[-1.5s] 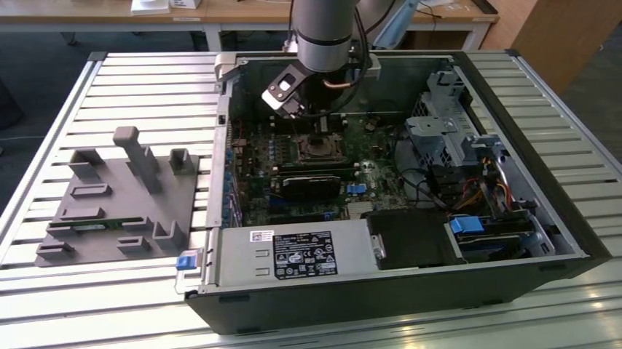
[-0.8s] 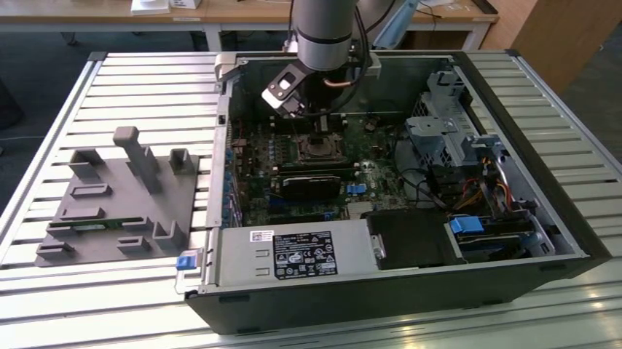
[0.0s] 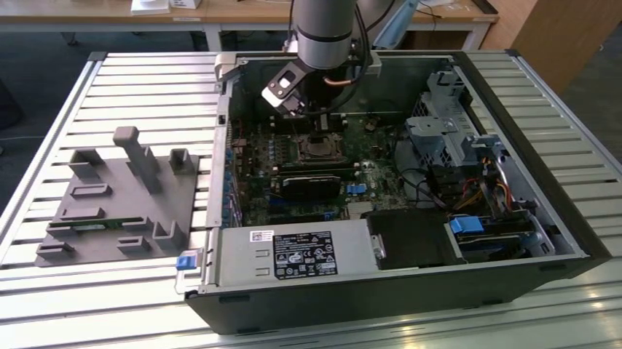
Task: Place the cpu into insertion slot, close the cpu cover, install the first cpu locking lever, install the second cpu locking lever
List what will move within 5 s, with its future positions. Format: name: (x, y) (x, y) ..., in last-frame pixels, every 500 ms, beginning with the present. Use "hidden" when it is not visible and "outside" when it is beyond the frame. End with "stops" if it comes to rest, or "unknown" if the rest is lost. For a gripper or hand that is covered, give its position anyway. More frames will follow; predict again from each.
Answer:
dark gray pushing tool: (317, 131) (317, 131) (317, 130) (317, 130) (317, 129) (317, 128) (318, 127) (318, 126) (318, 124) (318, 121) (318, 117)

